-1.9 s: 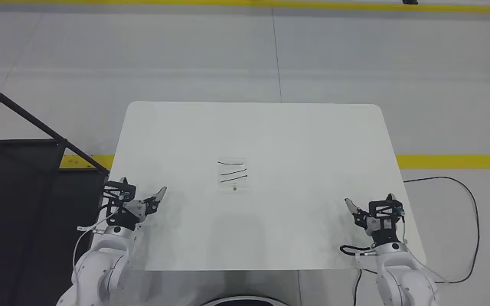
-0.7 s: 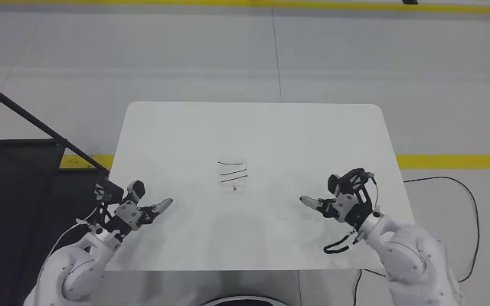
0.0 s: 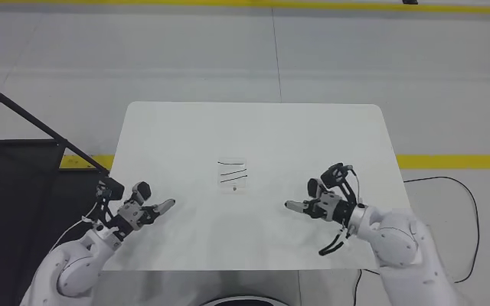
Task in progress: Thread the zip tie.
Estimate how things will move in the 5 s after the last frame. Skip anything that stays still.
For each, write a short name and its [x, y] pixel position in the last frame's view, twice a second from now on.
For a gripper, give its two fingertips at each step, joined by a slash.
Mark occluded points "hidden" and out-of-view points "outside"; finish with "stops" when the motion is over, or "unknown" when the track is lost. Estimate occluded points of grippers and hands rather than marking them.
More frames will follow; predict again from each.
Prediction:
robot's left gripper: [145, 184]/[175, 203] [157, 183]/[176, 188] [158, 184]/[177, 188] [169, 190]/[184, 185] [169, 190]/[184, 184] [169, 190]/[184, 184] [169, 190]/[184, 184] [169, 190]/[184, 184] [169, 190]/[184, 184] [169, 190]/[184, 184] [170, 187]/[184, 189]
robot's right gripper: [285, 205]/[310, 183] [253, 184]/[277, 171] [250, 187]/[274, 172] [239, 174]/[271, 168] [236, 172]/[263, 168] [239, 168]/[254, 167] [242, 167]/[250, 167] [242, 167]/[249, 166] [243, 166]/[246, 166] [246, 163]/[246, 163] [246, 177]/[246, 177]

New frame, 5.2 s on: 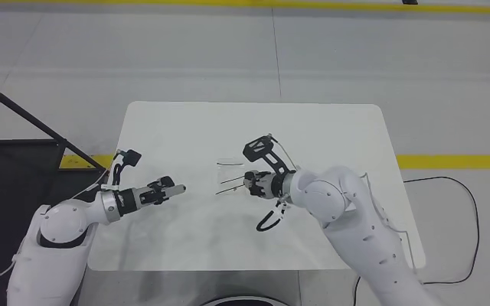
black zip tie: [231, 189] [226, 194] [224, 211] [222, 215] [219, 219] [217, 222] [215, 224] [214, 224] [209, 215] [203, 205] [200, 202]
robot's left gripper: [172, 183]/[184, 188] [177, 188]/[188, 196] [198, 196]/[205, 219] [201, 197]/[208, 222] [212, 204]/[220, 226] [222, 208]/[225, 220] [224, 211]/[226, 220] [226, 214]/[227, 216] [223, 207]/[223, 207] [208, 189]/[208, 189] [208, 183]/[208, 183]
robot's right gripper: [244, 182]/[244, 181] [239, 186]/[240, 186] [234, 203]/[234, 202] [234, 203]/[234, 202] [229, 207]/[229, 207] [226, 210]/[226, 210] [224, 212]/[225, 211] [223, 212]/[224, 212] [220, 220]/[232, 193] [224, 223]/[245, 182] [215, 223]/[236, 187]

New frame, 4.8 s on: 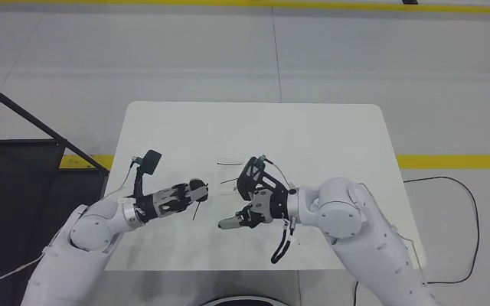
black zip tie: [200, 202] [199, 201] [198, 193] [203, 191] stops
robot's left gripper: [209, 187]/[209, 188] [205, 186]/[205, 187] [203, 177]/[203, 177] stops
robot's right gripper: [220, 227]/[241, 187] [215, 221]/[235, 186] [210, 227]/[229, 191] [200, 213]/[214, 192] [199, 207]/[208, 195] [200, 206]/[205, 199] [202, 204]/[202, 204] stops

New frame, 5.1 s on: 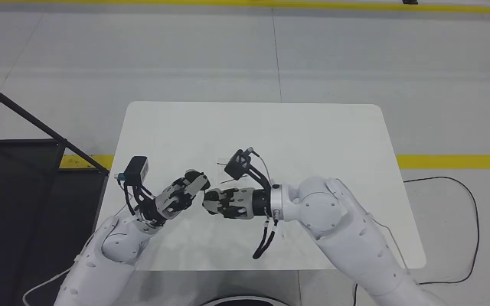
black zip tie: [204, 191] [204, 191] [204, 191] [204, 191] [193, 183] [188, 181] stops
robot's left gripper: [206, 175]/[206, 176] [206, 174]/[206, 177] [206, 172]/[206, 178] [206, 175]/[206, 175] [197, 170]/[197, 170] [188, 167]/[188, 167] stops
robot's right gripper: [203, 204]/[203, 203] [203, 204]/[203, 203] [203, 204]/[203, 204] [203, 204]/[203, 204] [207, 203]/[219, 187] [232, 186]/[262, 174] [235, 181]/[267, 175] [236, 176]/[258, 174] [239, 173]/[254, 173] [239, 174]/[250, 174] [242, 174]/[247, 174]

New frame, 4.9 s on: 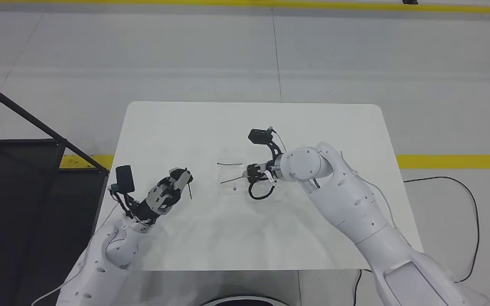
black zip tie: [188, 184] [188, 183] [194, 181] [200, 178] [201, 180] [203, 182] [214, 184] stops
black zip tie: [234, 179] [235, 178] [239, 184] [243, 189] [241, 193] [239, 197] [240, 188] [235, 180] [234, 181] [232, 177] [232, 177]
robot's left gripper: [189, 170]/[189, 170] [189, 170]/[189, 170] [185, 166]/[186, 167] [199, 166]/[199, 166] [199, 166]/[200, 166] [200, 169]/[200, 169] [213, 173]/[213, 173] stops
robot's right gripper: [241, 174]/[247, 174] [244, 172]/[245, 172] [250, 170]/[250, 170] [255, 188]/[255, 188] [256, 194]/[256, 194] [254, 196]/[254, 196] [259, 188]/[259, 187] [253, 181]/[253, 181] [250, 181]/[250, 181] [249, 177]/[249, 177] [249, 176]/[249, 176]

